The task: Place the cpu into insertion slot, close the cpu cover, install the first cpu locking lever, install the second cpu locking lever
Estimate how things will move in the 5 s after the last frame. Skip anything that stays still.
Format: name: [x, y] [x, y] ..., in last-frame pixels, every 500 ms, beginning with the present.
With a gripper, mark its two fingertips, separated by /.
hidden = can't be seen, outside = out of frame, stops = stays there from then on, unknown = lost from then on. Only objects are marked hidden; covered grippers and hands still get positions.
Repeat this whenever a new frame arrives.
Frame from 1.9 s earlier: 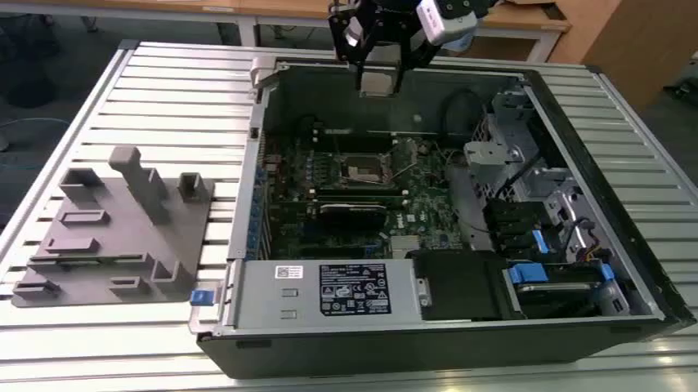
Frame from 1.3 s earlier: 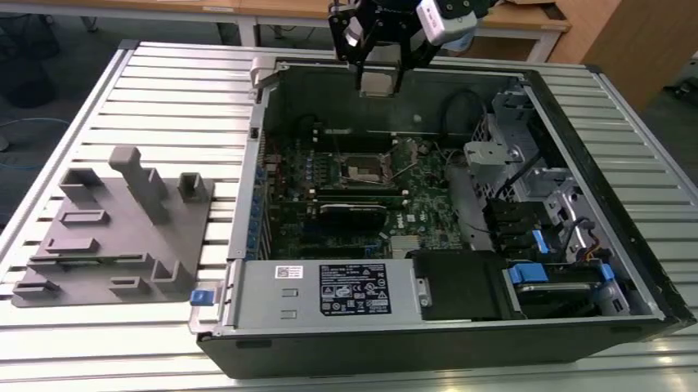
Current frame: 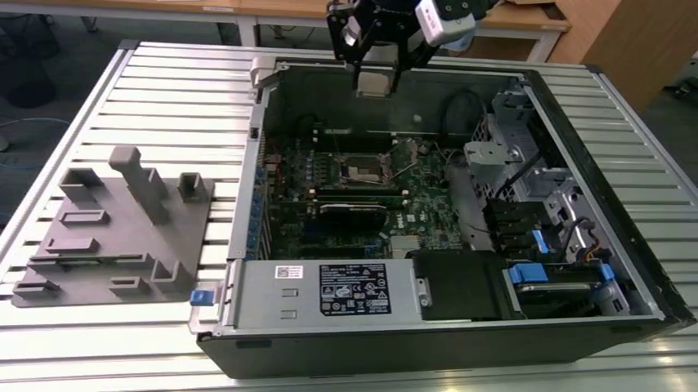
silver cpu chip: [374, 85] [373, 87] [373, 91] [372, 95] [371, 98] [371, 102] [371, 104] stops
gripper: [389, 100]/[358, 98] [389, 102]/[358, 100] [388, 105]/[357, 103] [387, 109]/[357, 107] [386, 112]/[356, 111] [386, 116]/[356, 115] [386, 117]/[356, 116] stops

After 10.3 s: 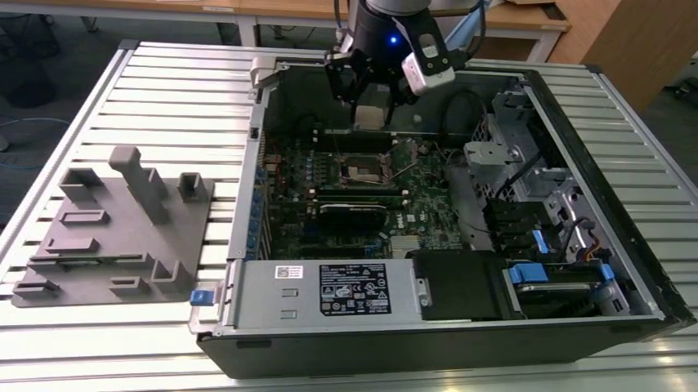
silver cpu chip: [370, 118] [370, 118] [370, 119] [370, 121] [370, 122] [370, 123] [369, 125] [369, 126] stops

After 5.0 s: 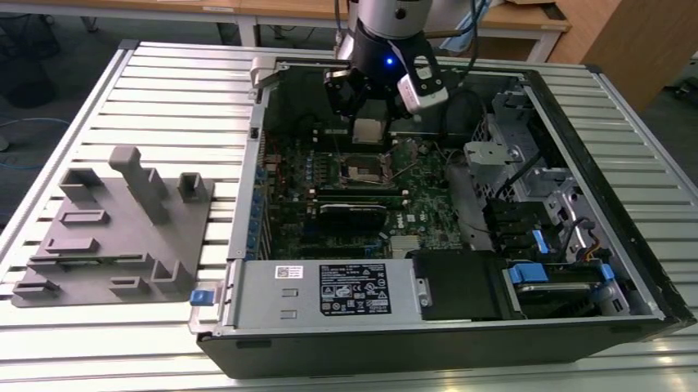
silver cpu chip: [368, 132] [368, 137] [368, 141] [368, 145] [368, 147] [368, 149] stops
gripper: [383, 141]/[355, 141] [382, 146]/[355, 145] [382, 150]/[355, 150] [382, 154]/[355, 154] [382, 155]/[355, 155] [382, 156]/[355, 156] stops

